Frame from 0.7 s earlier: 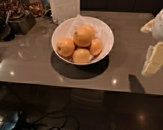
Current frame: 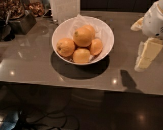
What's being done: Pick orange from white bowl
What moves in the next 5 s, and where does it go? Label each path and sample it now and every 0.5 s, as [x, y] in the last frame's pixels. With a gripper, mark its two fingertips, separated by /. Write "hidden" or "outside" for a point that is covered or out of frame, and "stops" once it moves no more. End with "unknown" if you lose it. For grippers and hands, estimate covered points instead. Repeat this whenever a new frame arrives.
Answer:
robot gripper: [132, 28]/[138, 70] [117, 26]/[126, 61] [111, 26]/[120, 58] [109, 25]/[116, 56] [104, 24]/[111, 53] [98, 22]/[105, 50] [92, 21]/[100, 49] [85, 22]/[94, 49] [79, 23]/[88, 49] [76, 24]/[86, 49] [76, 25]/[86, 48]

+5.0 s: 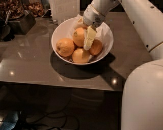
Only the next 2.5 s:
orange with green stem: [82, 37] [81, 37] [81, 36] [80, 36] [83, 34] [87, 35]
robot gripper: [76, 25]/[86, 48] [76, 26]/[84, 47] [76, 28]/[82, 46] [76, 29]/[81, 45] [78, 26]/[83, 44] [84, 25]/[87, 46]

